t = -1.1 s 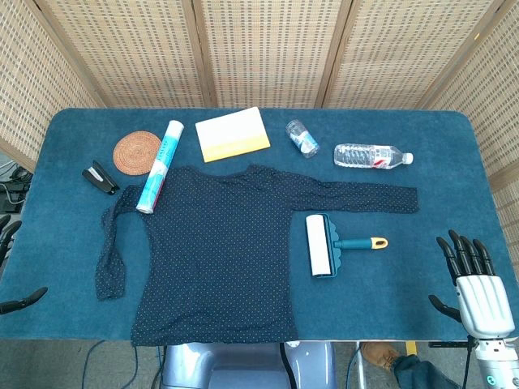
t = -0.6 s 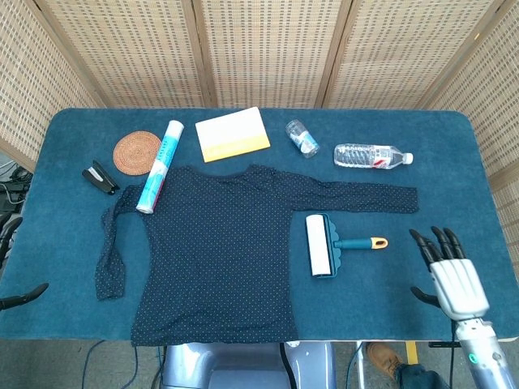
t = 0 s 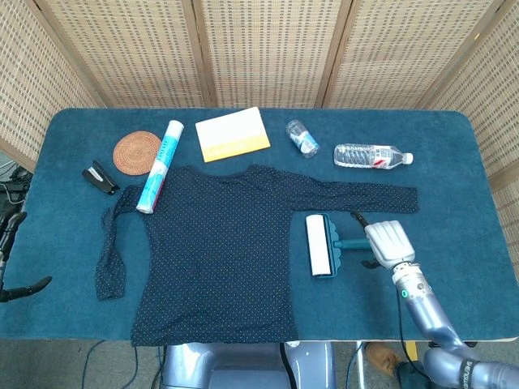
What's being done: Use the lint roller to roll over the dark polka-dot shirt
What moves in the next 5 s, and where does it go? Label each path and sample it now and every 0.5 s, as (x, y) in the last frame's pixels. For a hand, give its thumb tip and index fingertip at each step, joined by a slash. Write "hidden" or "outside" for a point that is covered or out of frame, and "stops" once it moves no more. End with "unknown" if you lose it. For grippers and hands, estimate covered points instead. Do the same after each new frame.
teal lint roller: (335, 245) (335, 245) (335, 245) (334, 244) (328, 237) (312, 220) (295, 225) (277, 235) (261, 244) (298, 232) (289, 235)
left robot hand: (51, 277)/(26, 213) (51, 276)/(26, 211) (52, 275)/(28, 211) (53, 275)/(29, 211) (54, 275)/(30, 211) (53, 274)/(31, 210) (52, 272)/(30, 209) (53, 273)/(31, 209) (53, 273)/(31, 209) (56, 274)/(34, 210) (58, 273)/(36, 209)
right robot hand: (362, 263)/(352, 213) (355, 256)/(343, 222) (357, 254)/(350, 229) (356, 250)/(350, 233) (351, 242)/(346, 225) (331, 224)/(327, 209) (307, 230)/(303, 215) (285, 240)/(281, 225) (268, 250)/(263, 236) (305, 239)/(300, 224) (296, 242)/(291, 227)

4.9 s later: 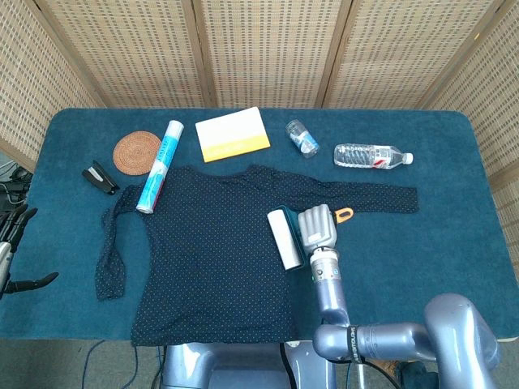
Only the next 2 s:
teal lint roller: (297, 233) (257, 246) (240, 252) (275, 238) (298, 232)
right robot hand: (304, 239)/(299, 224) (263, 251)/(258, 236) (245, 258)/(240, 242) (279, 244)/(275, 229) (306, 239)/(303, 224)

